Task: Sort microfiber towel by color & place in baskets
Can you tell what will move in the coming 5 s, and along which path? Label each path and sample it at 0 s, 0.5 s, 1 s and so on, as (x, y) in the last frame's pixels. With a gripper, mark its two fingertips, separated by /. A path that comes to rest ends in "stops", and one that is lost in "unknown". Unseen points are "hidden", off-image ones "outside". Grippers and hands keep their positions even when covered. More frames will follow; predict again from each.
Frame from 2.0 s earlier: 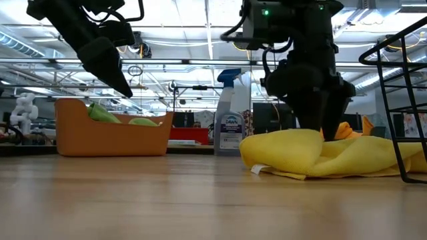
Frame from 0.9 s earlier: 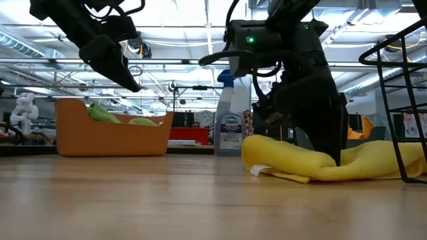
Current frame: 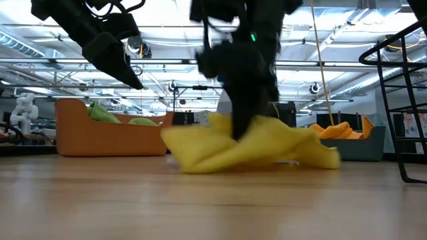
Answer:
yellow microfiber towel: (252, 143) (240, 110) (269, 85) (282, 73) (286, 70) (280, 56) (243, 33) (215, 17) (186, 6) (177, 5) (182, 5)
robot's left gripper: (142, 87)/(139, 88) (148, 82)/(145, 82) (165, 56)/(158, 49) (180, 26)/(168, 12) (175, 16)/outside outside outside outside outside outside outside
robot's right gripper: (237, 144)/(237, 144) (226, 82)/(227, 82) (247, 33)/(247, 33) (262, 24)/(262, 24) (261, 22)/(261, 22) outside outside outside outside outside outside

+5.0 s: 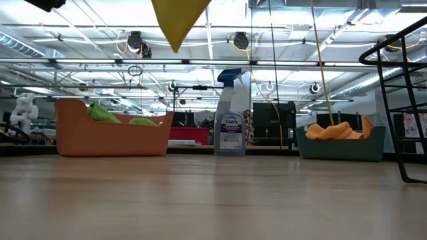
yellow microfiber towel: (182, 5) (183, 3) (197, 5) (193, 5) (189, 7) (188, 8) (257, 7) hidden (415, 6) (415, 23) (415, 41)
robot's left gripper: outside outside outside outside outside outside outside outside outside (168, 24)/(149, 15) (127, 73)/(103, 62)

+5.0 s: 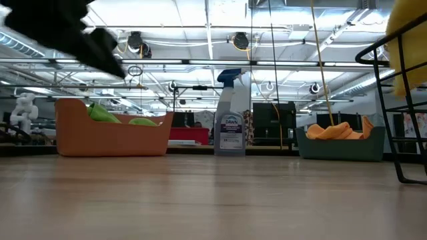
yellow microfiber towel: (415, 41) (412, 66) (409, 92) (406, 117) stops
yellow microfiber towel: hidden hidden hidden hidden hidden hidden hidden (22, 143) (70, 113) (81, 104) (91, 95)
robot's left gripper: (127, 73)/(103, 62) (34, 88)/outside (9, 88)/outside outside outside outside outside outside (80, 67)/(78, 67) (89, 38)/(87, 38) (73, 32)/(52, 26)
robot's right gripper: outside outside outside outside outside outside outside/(417, 2) outside outside (69, 57)/(111, 62) (84, 54)/(86, 54)

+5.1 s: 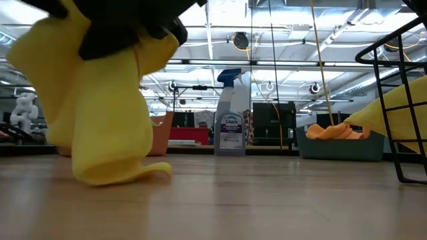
yellow microfiber towel: (93, 93) (130, 41) (151, 2) (179, 7) (205, 8) (208, 4) (219, 6) (224, 7) (228, 7) (233, 7) (236, 6)
robot's left gripper: (86, 24)/(62, 16) outside outside outside (187, 4)/outside outside outside outside outside outside outside
robot's right gripper: (86, 54)/(89, 54) outside outside outside outside outside outside outside outside outside outside

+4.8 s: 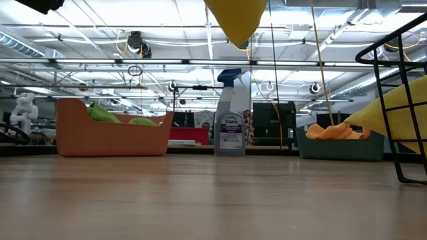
yellow microfiber towel: (236, 7) (237, 4) (207, 5) (211, 4) hidden hidden hidden hidden hidden hidden hidden
robot's left gripper: outside outside outside outside outside outside outside outside (192, 3)/outside (193, 12)/outside (189, 11)/outside

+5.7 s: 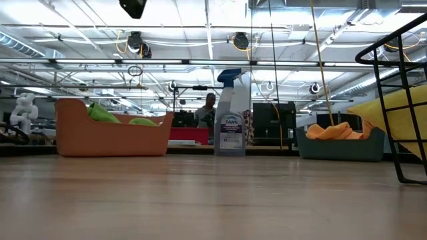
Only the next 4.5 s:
robot's left gripper: outside outside (174, 16)/(174, 16) (169, 23)/(168, 23) (149, 39)/(148, 39) (133, 52)/(132, 52) (122, 64)/(122, 63) (120, 65)/(119, 65) (115, 55)/(115, 55) (109, 57)/(109, 57)
robot's right gripper: outside outside (243, 77)/(243, 77) (266, 46)/(266, 46) (299, 54)/(299, 54) (308, 63)/(308, 63) (312, 76)/(312, 76) (321, 86)/(321, 86) (325, 85)/(325, 85) (333, 79)/(333, 79)

